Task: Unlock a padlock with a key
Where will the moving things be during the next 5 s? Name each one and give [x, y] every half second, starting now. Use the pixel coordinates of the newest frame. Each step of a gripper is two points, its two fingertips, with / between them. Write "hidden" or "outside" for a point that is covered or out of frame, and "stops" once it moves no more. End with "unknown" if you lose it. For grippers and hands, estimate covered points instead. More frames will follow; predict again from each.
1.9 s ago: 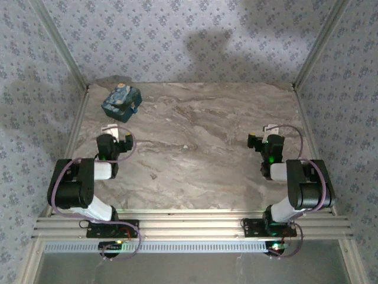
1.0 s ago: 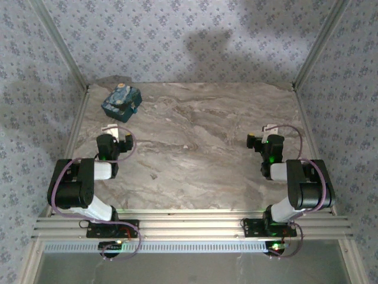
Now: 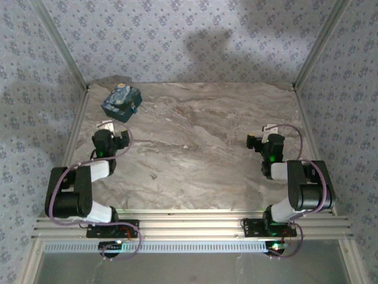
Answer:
blue Starry Night box: [122, 103] [122, 103] [122, 103] [126, 105] [135, 108] [184, 119] [201, 128] [205, 129] [209, 129] stops
small teal padlock: [135, 110] [135, 110] [136, 110] [139, 111] [147, 114] [193, 128] [205, 142] [206, 143] [208, 144] stops
robot's left gripper: [102, 135]/[122, 131] [87, 115]/[103, 103] [103, 120]/[111, 107] [118, 115]/[123, 106] [129, 123]/[135, 115] [181, 134]/[189, 130] [172, 139]/[182, 136] [177, 131]/[185, 128] [191, 132]/[200, 129] [155, 125]/[167, 122] [141, 170]/[146, 168]
robot's right gripper: [252, 135]/[273, 136] [250, 120]/[272, 121] [238, 126]/[259, 129] [233, 126]/[254, 128] [233, 126]/[254, 129] [239, 134]/[261, 138] [232, 134]/[251, 140] [213, 119]/[225, 122] [218, 125]/[230, 129] [220, 120]/[236, 124] [199, 162]/[217, 161]

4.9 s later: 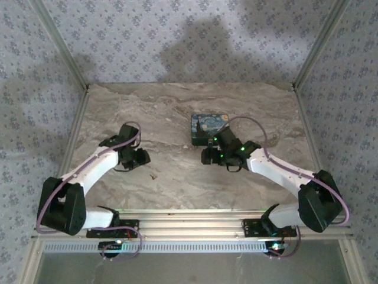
small silver keys: [154, 176] [154, 176] [154, 176] [155, 177] [155, 177] [156, 178] [157, 178] hidden hidden [209, 166] [207, 160]
robot's left gripper: [139, 164]/[147, 160] [148, 175]/[151, 173] [151, 175]/[156, 173] [153, 176]/[158, 174] [153, 175]/[155, 174] [153, 177]/[160, 175] [159, 176]/[161, 176] [188, 163]/[188, 164] [209, 158]/[209, 158] [209, 164]/[209, 164] [203, 140]/[203, 140]
robot's right gripper: [205, 158]/[222, 158] [194, 166]/[211, 166] [194, 168]/[211, 168] [194, 168]/[211, 168] [194, 170]/[211, 169] [192, 175]/[209, 175] [188, 179]/[205, 177] [221, 169]/[234, 174] [229, 157]/[235, 164] [220, 151]/[226, 156] [216, 154]/[224, 157]

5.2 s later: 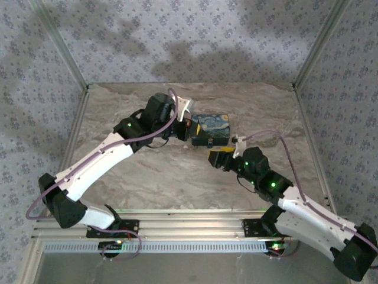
small silver keys: hidden [197, 133] [196, 135] [196, 139] [195, 144] [194, 148] [198, 154] [200, 154] [199, 145] [198, 136] [196, 130]
robot's left gripper: [198, 127]/[198, 127] [195, 126]/[196, 126] [195, 128]/[195, 128] [191, 133]/[192, 133] [183, 134]/[190, 135] [191, 140]/[194, 148] [200, 151]/[200, 155] [201, 152]/[201, 152] [186, 132]/[186, 132] [194, 130]/[194, 130] [194, 130]/[194, 130]
robot's right gripper: [209, 151]/[220, 149] [192, 143]/[202, 134] [190, 139]/[196, 132] [190, 140]/[190, 140] [202, 140]/[202, 139] [206, 157]/[206, 157] [201, 161]/[201, 161] [200, 162]/[203, 157] [210, 141]/[217, 139] [203, 133]/[209, 132] [196, 132]/[200, 131]

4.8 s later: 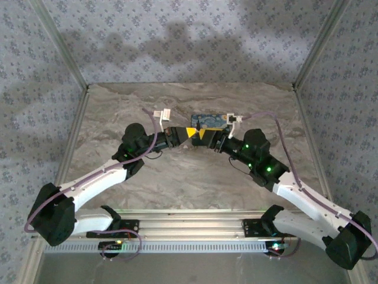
small silver keys: [197, 131] [195, 129] [194, 132] [196, 137] [197, 144] [198, 153] [199, 152] [200, 150] [199, 149] [197, 150] [186, 151]
robot's left gripper: [194, 130]/[194, 130] [193, 130]/[193, 130] [192, 129]/[192, 129] [188, 139]/[190, 140] [185, 142]/[187, 145] [194, 144]/[195, 147] [195, 143]/[195, 146] [198, 149]/[198, 151] [198, 149]/[198, 151] [196, 150]/[196, 150] [183, 156]/[184, 156]
robot's right gripper: [201, 131]/[205, 130] [196, 131]/[198, 130] [196, 129]/[196, 129] [201, 131]/[201, 131] [198, 142]/[198, 142] [201, 149]/[201, 149] [203, 147]/[203, 147] [202, 147]/[202, 147] [202, 146]/[202, 146] [200, 147]/[200, 146] [210, 143]/[219, 141]

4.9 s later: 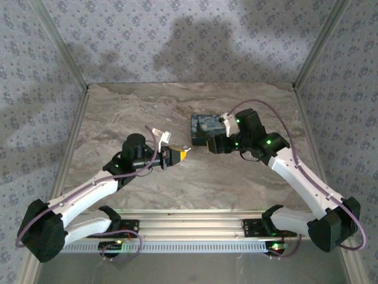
blue Starry Night box: [210, 130] [210, 130] [210, 130] [209, 128] [209, 126] [208, 124] [207, 123] [205, 131] [200, 139] [203, 141] [206, 142]
small silver keys: [187, 150] [183, 155] [180, 160] [177, 162] [176, 162] [175, 163] [174, 164] [175, 162] [180, 162] [185, 159] [192, 156]
robot's left gripper: [185, 153]/[185, 153] [180, 159]/[180, 159] [177, 161]/[178, 161] [174, 162]/[174, 162] [173, 162]/[173, 162] [172, 164]/[172, 164] [171, 164]/[171, 165] [172, 164]/[172, 164] [177, 167]/[177, 167] [183, 159]/[183, 159] [191, 156]/[191, 156]
robot's right gripper: [208, 144]/[216, 141] [214, 141]/[225, 142] [208, 140]/[216, 141] [204, 140]/[212, 140] [204, 139]/[211, 139] [204, 138]/[211, 139] [206, 137]/[207, 137] [202, 145]/[204, 145] [195, 151]/[196, 151] [197, 149]/[199, 150] [200, 149]/[202, 150]

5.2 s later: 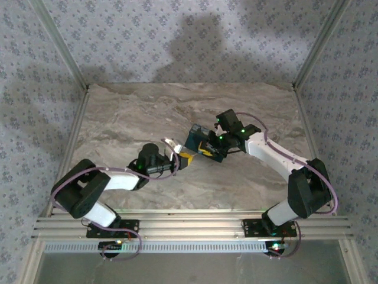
robot's left gripper: [192, 157]/[192, 157] [194, 155]/[194, 155] [195, 154]/[195, 154] [196, 153]/[196, 153] [196, 153]/[196, 153] [197, 153]/[197, 153] [199, 154]/[199, 154] [200, 155]/[201, 155] [200, 154]/[200, 154] [201, 155]/[201, 155] [199, 163]/[199, 163]
robot's right gripper: [201, 149]/[202, 150] [201, 149]/[202, 150] [201, 147]/[202, 148] [201, 146]/[203, 147] [202, 146]/[203, 147] [202, 145]/[203, 147] [204, 147]/[205, 148] [203, 147]/[204, 148] [204, 148]/[205, 149] [204, 149]/[205, 150] [199, 157]/[203, 158]

